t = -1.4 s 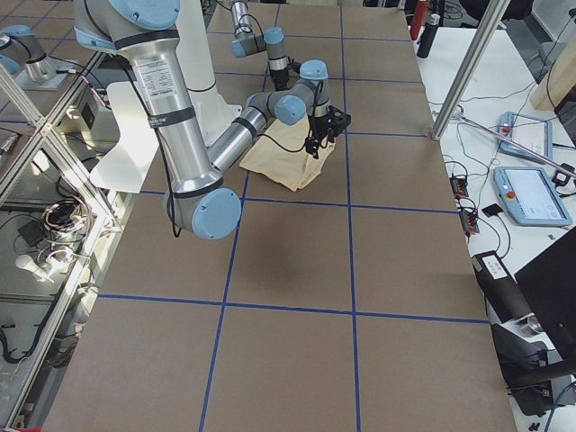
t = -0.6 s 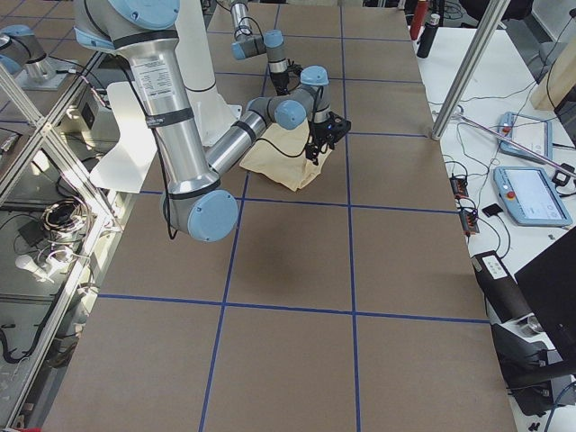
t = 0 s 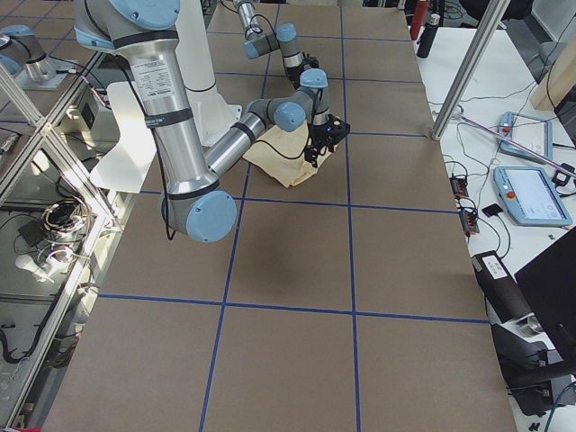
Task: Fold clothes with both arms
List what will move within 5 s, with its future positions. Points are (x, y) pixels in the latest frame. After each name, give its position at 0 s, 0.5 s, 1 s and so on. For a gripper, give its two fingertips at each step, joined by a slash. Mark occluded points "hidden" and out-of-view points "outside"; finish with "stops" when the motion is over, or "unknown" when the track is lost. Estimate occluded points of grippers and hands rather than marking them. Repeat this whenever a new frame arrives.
pale yellow shirt: (290, 148) (307, 140) (323, 132) (332, 128) stops
robot's left gripper: (305, 106)/(306, 106) (355, 103)/(355, 103) (376, 92)/(379, 93) (365, 69)/(369, 70) (360, 62)/(364, 63) (358, 62)/(362, 63) (358, 63)/(362, 63) (358, 63)/(362, 63) (357, 62)/(361, 63) (357, 63)/(361, 63) (350, 69)/(354, 69)
robot's right gripper: (330, 153)/(315, 167) (319, 146)/(304, 160) (296, 136)/(281, 149) (279, 135)/(261, 145) (293, 134)/(274, 140) (297, 135)/(278, 141) (292, 138)/(274, 143) (290, 139)/(277, 143) (292, 139)/(292, 140) (292, 139)/(291, 139) (287, 137)/(286, 137)

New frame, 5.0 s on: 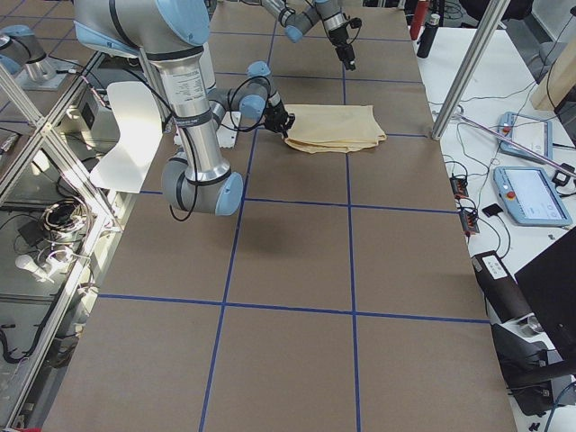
robot's left gripper: (349, 70)/(353, 70) (315, 85)/(320, 85) (285, 101)/(290, 102) (282, 104)/(286, 105) (281, 106)/(285, 107) (280, 108)/(284, 109) (281, 109)/(282, 109) (281, 107)/(281, 107) (280, 98)/(280, 98) (303, 90)/(304, 90) (335, 90)/(335, 90)
robot's right gripper: (287, 137)/(286, 137) (281, 140)/(281, 140) (282, 140)/(281, 140) (282, 139)/(282, 140) (282, 140)/(282, 140) (282, 140)/(282, 140) (283, 140)/(282, 140) (283, 140)/(282, 140) (278, 136)/(278, 136) (300, 130)/(300, 130) (335, 129)/(335, 129)

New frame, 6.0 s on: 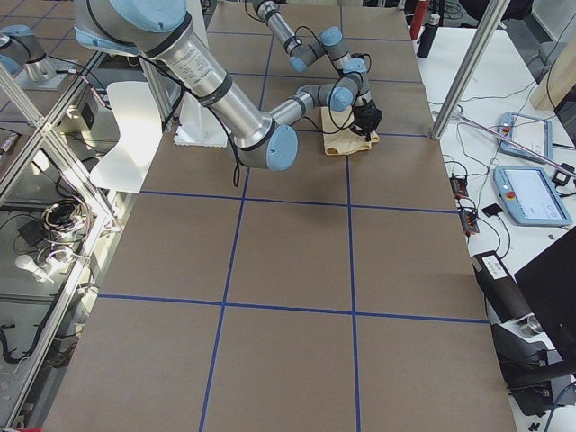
robot's left gripper: (361, 102)/(361, 102) (365, 105)/(365, 105) (372, 99)/(373, 99) (371, 86)/(382, 84) (355, 61)/(362, 63) (342, 26)/(339, 30) (331, 5)/(325, 12) outside outside stops
robot's right gripper: (368, 141)/(367, 141) (374, 143)/(373, 144) (387, 140)/(378, 144) (406, 144)/(387, 154) (405, 175)/(391, 191) (402, 218)/(399, 243) (362, 270)/(366, 302) (337, 284)/(340, 317) (328, 281)/(330, 315) (317, 280)/(319, 313) (317, 272)/(322, 303)

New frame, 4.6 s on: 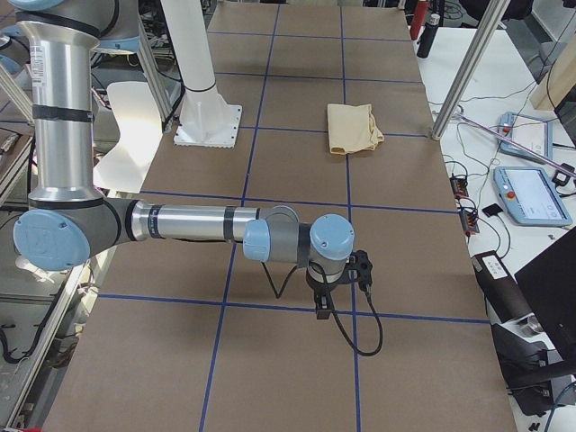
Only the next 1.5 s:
robot's right gripper: (316, 278)/(319, 311) (317, 271)/(321, 303) (304, 266)/(307, 298) (307, 263)/(310, 295)

